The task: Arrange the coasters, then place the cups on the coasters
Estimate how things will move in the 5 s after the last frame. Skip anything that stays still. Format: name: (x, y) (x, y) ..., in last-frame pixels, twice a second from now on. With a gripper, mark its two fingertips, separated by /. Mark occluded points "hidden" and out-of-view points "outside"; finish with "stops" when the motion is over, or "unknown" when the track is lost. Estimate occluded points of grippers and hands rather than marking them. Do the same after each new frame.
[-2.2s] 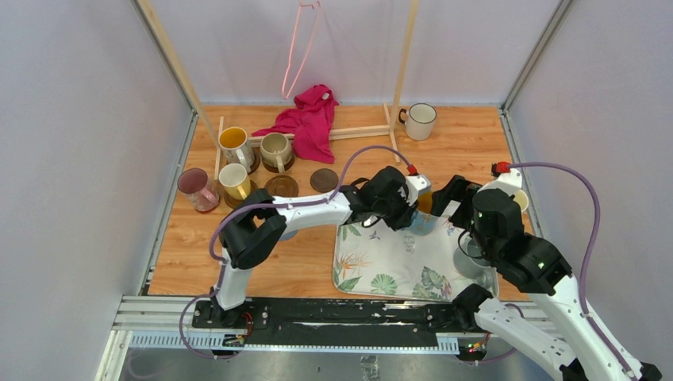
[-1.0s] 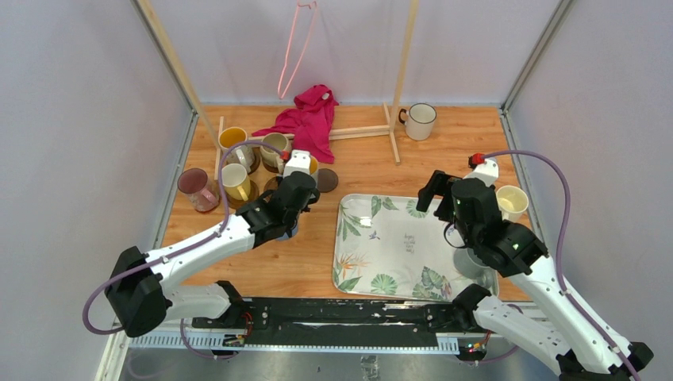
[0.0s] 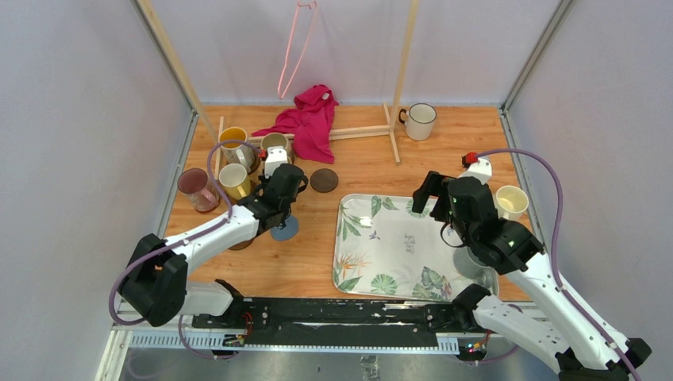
grey mug: (472, 260) (472, 260) (472, 260) (472, 260) (472, 260) (472, 260) (472, 260) (471, 260) (465, 260) (424, 239) (402, 225)
robot's left gripper: (276, 187)/(281, 186) (275, 189)/(280, 188) (276, 190)/(281, 189) (274, 193)/(283, 191) (264, 194)/(290, 188) (268, 194)/(298, 189) (281, 185)/(311, 186) (286, 188)/(316, 191) stops
robot's right gripper: (416, 192)/(449, 199) (415, 193)/(448, 199) (414, 194)/(447, 200) (412, 194)/(445, 200) (411, 194)/(444, 199) (415, 193)/(448, 201) (441, 198)/(472, 215) (456, 217)/(481, 240) (436, 223)/(461, 245) (399, 214)/(425, 230) (382, 187)/(411, 198)

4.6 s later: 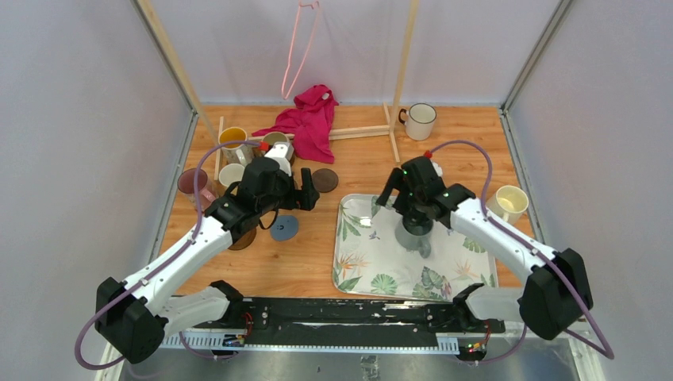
grey mug: (414, 234) (400, 223) hidden hidden (381, 215) (381, 215) (381, 215) (381, 215) (381, 215) (381, 215) (369, 213)
robot's left gripper: (290, 191)/(319, 194) (291, 191)/(319, 195) (292, 191)/(320, 194) (291, 190)/(319, 194) (291, 190)/(320, 194) (309, 200)/(337, 207) (344, 224)/(369, 236) (365, 223)/(384, 233) (368, 226)/(380, 231) (373, 226)/(377, 228) (358, 224)/(362, 226)
robot's right gripper: (379, 201)/(405, 215) (393, 195)/(423, 205) (394, 221)/(422, 226) (370, 228)/(399, 229) (354, 218)/(384, 218) (399, 203)/(432, 207) (420, 199)/(455, 205) (422, 200)/(457, 206) stops

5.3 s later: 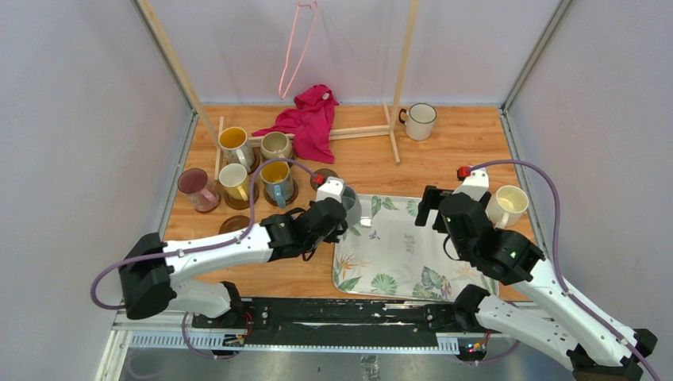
grey mug: (346, 206) (296, 216) hidden hidden hidden hidden hidden (232, 227) stops
robot's left gripper: (335, 223)/(339, 224) (292, 233)/(297, 234) (266, 238)/(270, 237) (244, 231)/(249, 229) (238, 240)/(242, 238) (237, 241)/(245, 235) (228, 243)/(254, 225) (221, 223)/(251, 205) (250, 197)/(282, 193) (282, 186)/(311, 194) (289, 188)/(317, 199)
robot's right gripper: (421, 203)/(457, 206) (414, 202)/(449, 204) (413, 201)/(448, 204) (414, 201)/(449, 203) (414, 202)/(449, 203) (414, 202)/(449, 203) (414, 202)/(449, 203) (413, 202)/(448, 204) (414, 200)/(449, 205) (448, 203)/(478, 219) (479, 206)/(504, 228)

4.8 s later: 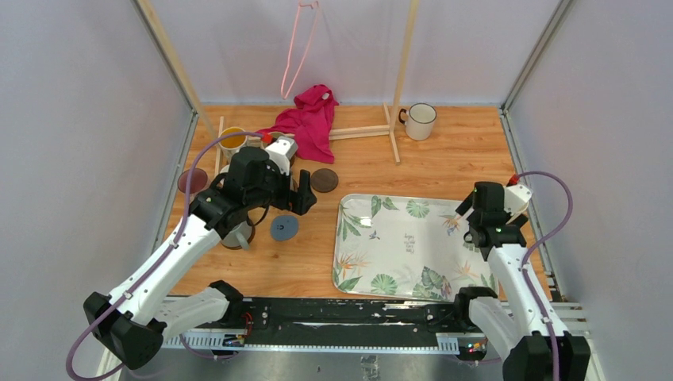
cream mug: (507, 206) hidden hidden hidden (485, 169) (443, 164) (384, 158) (345, 159) (328, 163) (324, 168) (322, 173)
robot's left gripper: (289, 188)/(317, 199) (287, 192)/(315, 203) (283, 194)/(311, 205) (280, 194)/(309, 204) (278, 192)/(307, 203) (273, 190)/(303, 200) (265, 187)/(297, 195) stops
robot's right gripper: (472, 208)/(498, 229) (487, 207)/(511, 227) (489, 200)/(504, 210) (492, 193)/(496, 196) (485, 181)/(490, 183) (451, 166)/(456, 167) (385, 170)/(390, 169) (346, 170)/(351, 168) (330, 176)/(335, 175) (328, 180)/(332, 179) (327, 184)/(332, 182)

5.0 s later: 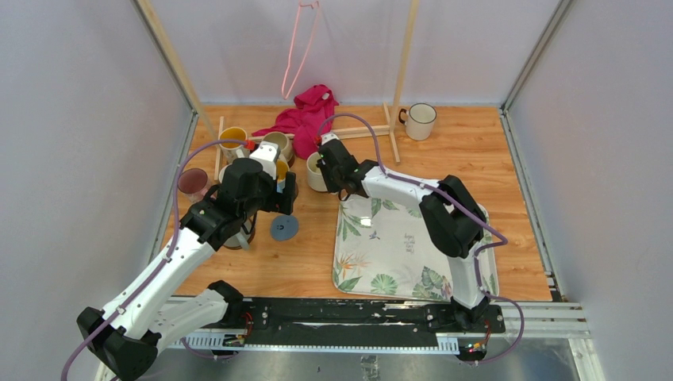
white mug with black handle: (419, 121) (419, 121) (419, 121) (419, 121) (419, 121) (419, 121) (419, 121) (419, 121) (419, 121) (418, 125) (418, 138)
robot's right gripper: (327, 184)/(332, 182) (329, 185)/(333, 183) (328, 186)/(333, 184) (327, 186)/(332, 184) (318, 188)/(338, 180) (325, 167)/(352, 157) (389, 138)/(419, 138) (420, 105)/(447, 111) (417, 88)/(441, 92) (413, 102)/(431, 104) (411, 119)/(428, 119)

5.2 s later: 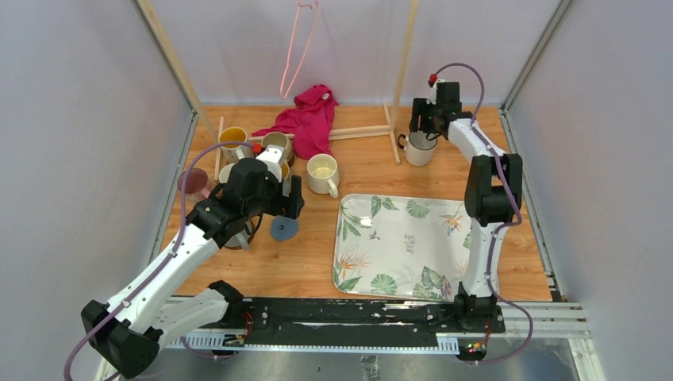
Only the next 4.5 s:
white mug with black handle: (419, 147) (418, 165) (405, 176) (400, 180) (400, 180) (400, 180) (400, 180) (401, 179) (391, 173) (350, 194)
robot's left gripper: (273, 194)/(304, 202) (283, 196)/(312, 204) (302, 198)/(330, 208) (333, 192)/(360, 206) (363, 178)/(388, 196) (377, 178)/(397, 194) (382, 183)/(394, 193) (389, 187)/(391, 188) (380, 183)/(382, 184) (349, 204)/(350, 205)
robot's right gripper: (411, 127)/(429, 127) (410, 145)/(429, 146) (393, 156)/(412, 155) (372, 162)/(390, 158) (392, 150)/(418, 148) (433, 157)/(466, 161) (441, 161)/(474, 165) (441, 162)/(474, 166) (437, 163)/(471, 166) (429, 164)/(462, 167)

